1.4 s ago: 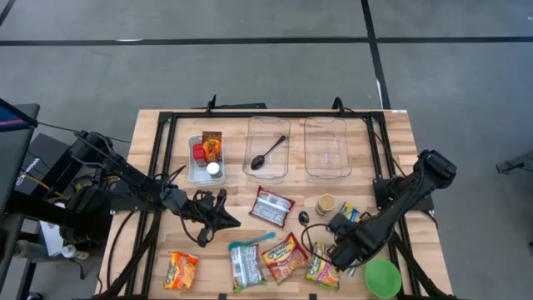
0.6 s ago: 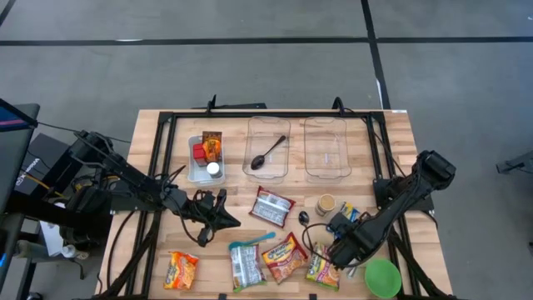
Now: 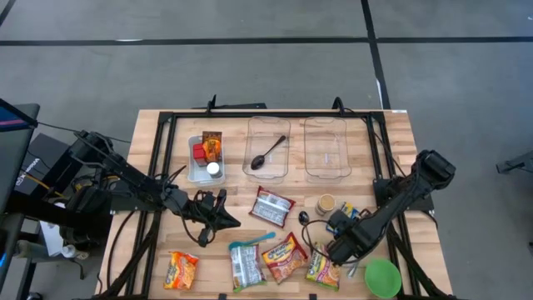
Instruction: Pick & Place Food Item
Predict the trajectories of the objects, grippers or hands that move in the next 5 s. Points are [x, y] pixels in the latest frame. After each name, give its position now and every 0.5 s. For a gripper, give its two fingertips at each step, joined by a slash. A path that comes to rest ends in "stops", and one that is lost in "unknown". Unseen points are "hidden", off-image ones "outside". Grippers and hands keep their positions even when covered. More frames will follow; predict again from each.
blue and yellow snack bag: [343, 218] [343, 219] [343, 219] [342, 226] [337, 237] [326, 220] [311, 184] [308, 153] [321, 127] [324, 127] [324, 133]
robot's right gripper: [344, 236]/[350, 230] [346, 236]/[351, 231] [349, 235]/[349, 234] [349, 237]/[349, 237] [348, 243]/[348, 243] [330, 233]/[330, 233] [311, 191]/[311, 191] [308, 143]/[308, 143] [320, 117]/[320, 117] [330, 119]/[330, 119] [328, 132]/[328, 132]

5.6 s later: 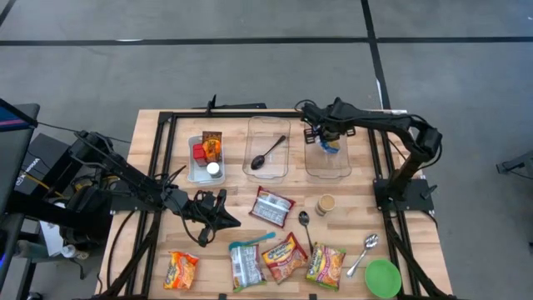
robot's right gripper: [326, 138]/[326, 138] [319, 140]/[319, 140] [317, 140]/[322, 139] [315, 140]/[324, 138] [319, 131]/[329, 129] [324, 144]/[330, 143] [324, 186]/[329, 184] [344, 211]/[350, 208] [352, 214]/[358, 210] [350, 216]/[355, 212] [343, 226]/[348, 223]

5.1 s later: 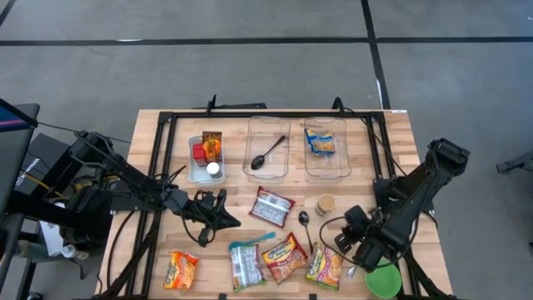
robot's right gripper: [342, 229]/[346, 225] [339, 223]/[344, 219] [333, 227]/[347, 218] [323, 227]/[338, 214] [322, 224]/[337, 212] [320, 222]/[335, 210] [317, 215]/[333, 204] [315, 210]/[332, 201] [313, 209]/[329, 199] stops

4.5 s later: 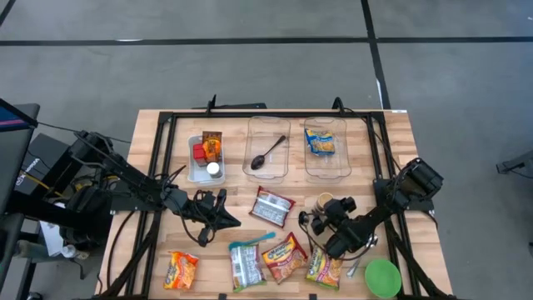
jar with tan lid: [324, 204] [324, 204] [324, 204] [323, 204] [326, 203] [329, 205] [331, 201] [321, 203] [312, 199] [306, 191] [302, 180]
robot's left gripper: [240, 225]/[240, 225] [240, 225]/[240, 225] [240, 225]/[240, 225] [240, 225]/[240, 225] [240, 225]/[240, 225] [240, 225]/[240, 225] [240, 225]/[240, 225] [240, 225]/[240, 225] [240, 223]/[240, 223] [233, 214]/[233, 214] [237, 195]/[237, 195]
robot's right gripper: [312, 210]/[328, 199] [313, 209]/[326, 200] [313, 209]/[325, 201] [313, 209]/[324, 201] [315, 210]/[327, 202] [319, 215]/[327, 204] [319, 213]/[325, 202] [310, 219]/[316, 209] [300, 216]/[306, 206] [294, 206]/[299, 197] [289, 194]/[293, 185]

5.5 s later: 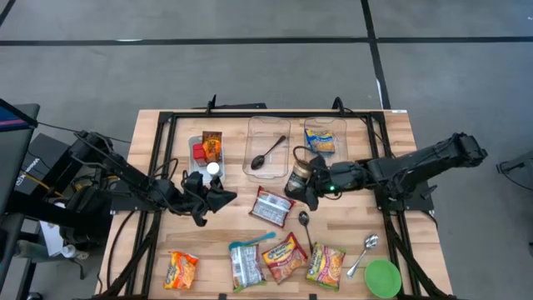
jar with tan lid: [298, 178] [286, 200] [279, 213] [277, 217] [277, 217] [277, 217] [274, 213] [274, 212] [276, 216] stops
robot's left gripper: [237, 195]/[237, 195] [239, 200]/[239, 200] [254, 211]/[254, 211] [253, 212]/[253, 213] [254, 207]/[252, 219] [255, 201]/[253, 217] [262, 198]/[260, 213] [276, 201]/[274, 217] [281, 206]/[279, 222] stops
robot's right gripper: [286, 195]/[290, 185] [277, 220]/[281, 209] [271, 231]/[275, 218] [272, 234]/[275, 221] [272, 234]/[275, 221] [271, 234]/[275, 221] [268, 230]/[272, 218] [268, 231]/[272, 220] [271, 235]/[275, 224] stops

